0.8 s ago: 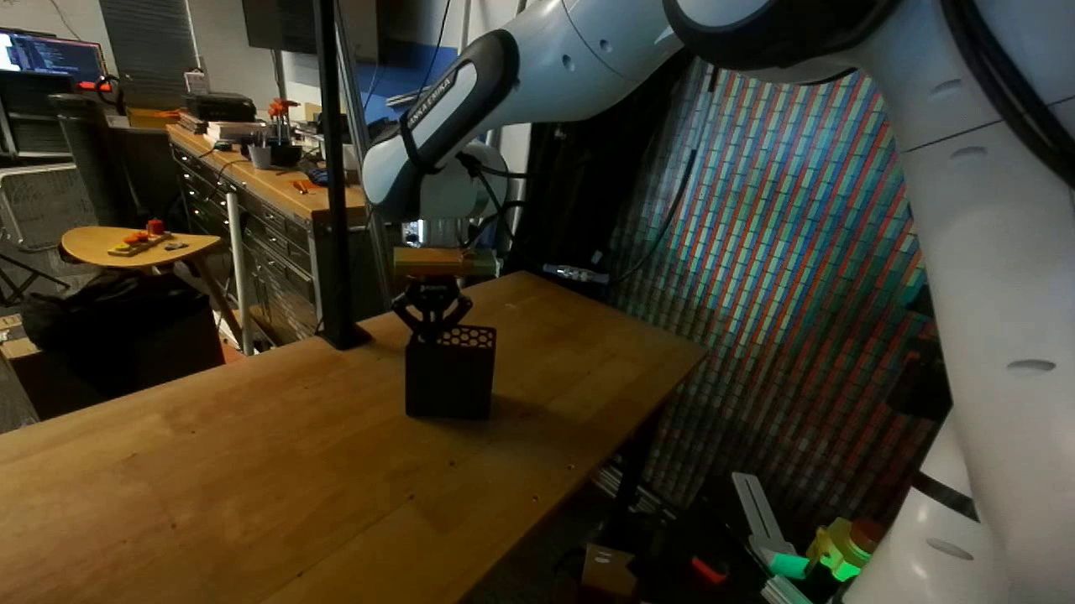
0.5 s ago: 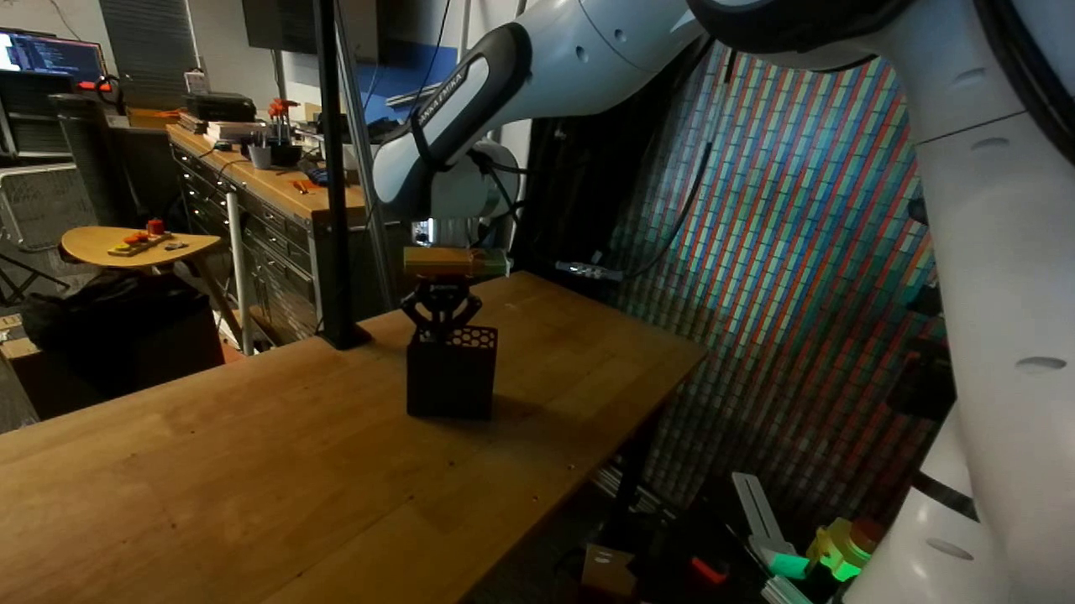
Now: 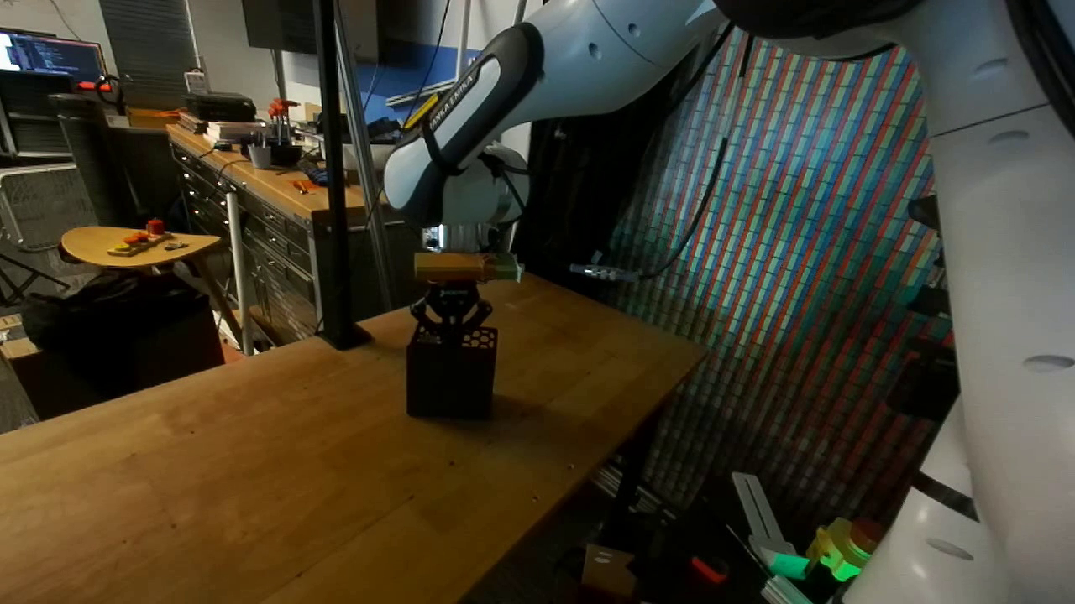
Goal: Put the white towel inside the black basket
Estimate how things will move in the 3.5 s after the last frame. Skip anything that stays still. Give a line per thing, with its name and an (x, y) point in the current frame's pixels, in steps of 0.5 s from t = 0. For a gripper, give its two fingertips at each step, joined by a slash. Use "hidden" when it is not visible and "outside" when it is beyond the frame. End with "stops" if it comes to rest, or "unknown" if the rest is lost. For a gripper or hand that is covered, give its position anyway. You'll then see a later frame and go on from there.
gripper: (454, 357)/(453, 357) (458, 367)/(458, 367) (467, 379)/(467, 379) (476, 382)/(475, 382) (477, 383)/(477, 383) (484, 373)/(484, 373) (480, 319)/(479, 319) (488, 260)/(487, 260)

